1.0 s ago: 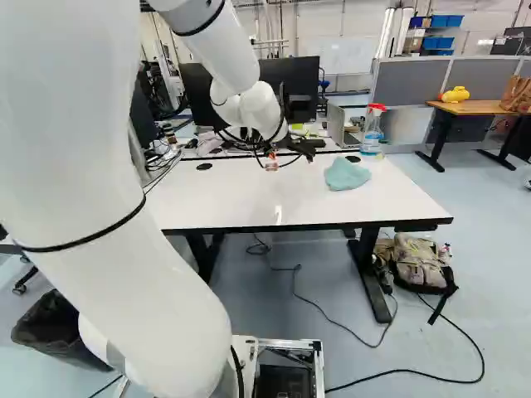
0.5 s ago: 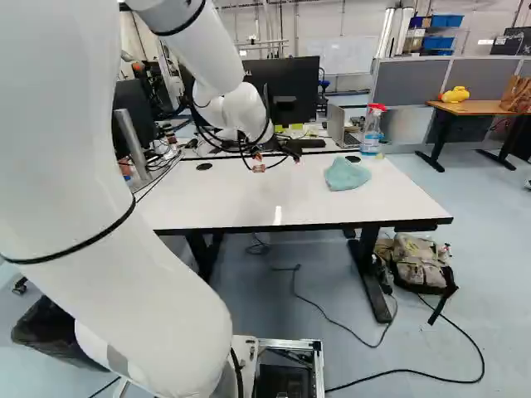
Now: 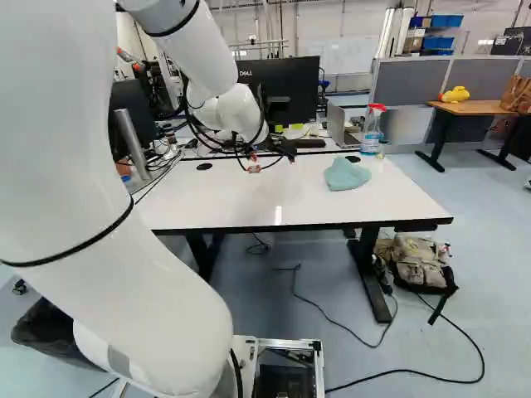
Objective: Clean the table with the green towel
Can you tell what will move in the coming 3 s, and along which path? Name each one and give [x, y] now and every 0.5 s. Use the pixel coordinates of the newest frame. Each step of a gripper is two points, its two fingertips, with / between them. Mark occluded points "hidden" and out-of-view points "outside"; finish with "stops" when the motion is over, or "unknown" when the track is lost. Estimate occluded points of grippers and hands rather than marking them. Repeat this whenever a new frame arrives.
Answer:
robot's right gripper: [261, 161]/[294, 163] [259, 163]/[292, 165] [254, 166]/[287, 168] [247, 172]/[281, 174] [238, 180]/[273, 181] [232, 186]/[268, 186] [228, 190]/[264, 190]

